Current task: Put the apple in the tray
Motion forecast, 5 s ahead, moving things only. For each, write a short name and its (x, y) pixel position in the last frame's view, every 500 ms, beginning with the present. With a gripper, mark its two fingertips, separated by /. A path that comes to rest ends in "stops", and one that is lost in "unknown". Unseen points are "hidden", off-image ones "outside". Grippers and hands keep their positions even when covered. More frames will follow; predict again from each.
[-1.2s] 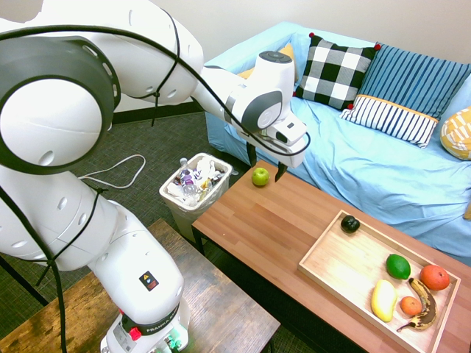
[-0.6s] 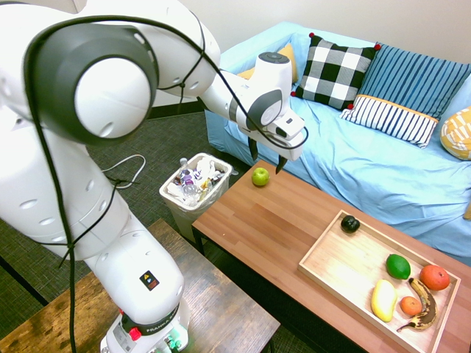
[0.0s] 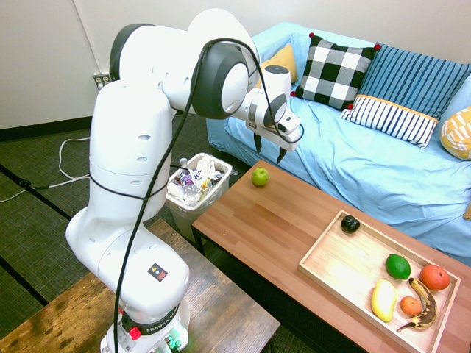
green apple: (260, 176) (260, 176) (260, 176) (260, 176) (259, 176) (265, 165) (308, 169) (340, 196) (356, 232) (359, 246) (358, 253)
gripper: (279, 160)/(262, 150) (278, 164)/(262, 155) (271, 175)/(256, 166) (268, 183)/(253, 173) (267, 182)/(252, 173) (270, 171)/(258, 163) (311, 168)/(299, 157) (353, 205)/(342, 190) (367, 245)/(356, 228) (360, 264)/(350, 247) (359, 269)/(349, 252)

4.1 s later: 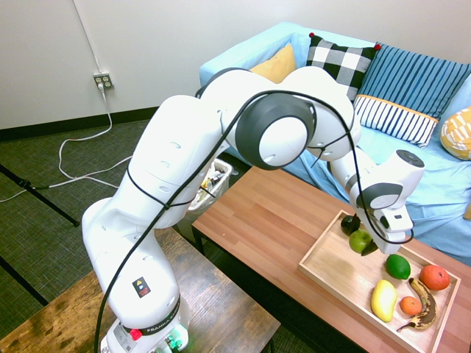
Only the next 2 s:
green apple: (361, 241) (359, 248) (357, 255) (355, 260) (354, 260)
gripper: (364, 251)/(354, 234) (359, 266)/(350, 250) (360, 270)/(349, 253) (358, 269)/(348, 253) (358, 271)/(344, 251)

